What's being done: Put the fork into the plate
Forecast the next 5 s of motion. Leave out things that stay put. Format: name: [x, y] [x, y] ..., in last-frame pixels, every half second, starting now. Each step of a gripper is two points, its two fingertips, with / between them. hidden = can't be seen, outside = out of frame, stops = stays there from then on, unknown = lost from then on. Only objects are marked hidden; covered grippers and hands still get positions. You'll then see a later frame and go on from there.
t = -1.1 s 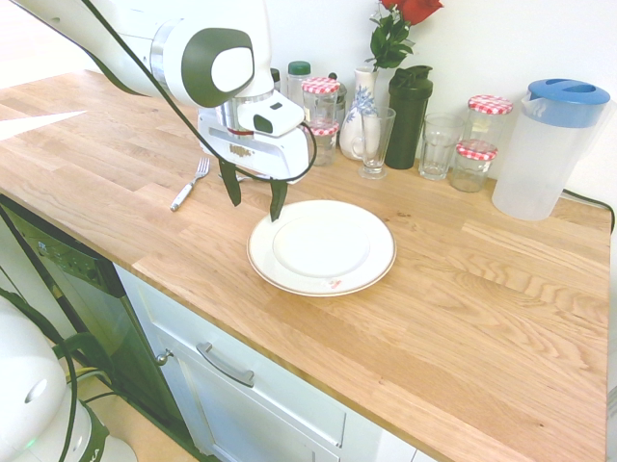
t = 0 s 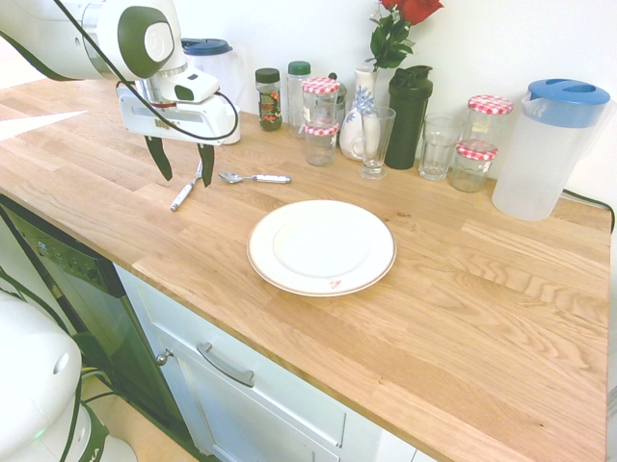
white-handled fork: [191, 184] [191, 184] [191, 184] [191, 184] [191, 184] [193, 184] [195, 171] [221, 172] [266, 196] [297, 215] [308, 224]
gripper: [206, 182]/[171, 176] [202, 187]/[168, 182] [202, 194]/[169, 191] [202, 196]/[169, 194] [197, 196]/[175, 195] [191, 195]/[180, 194] [191, 190]/[189, 190] [206, 174]/[205, 174] [276, 212]/[274, 211] [290, 229]/[289, 228] [302, 235]/[300, 234]

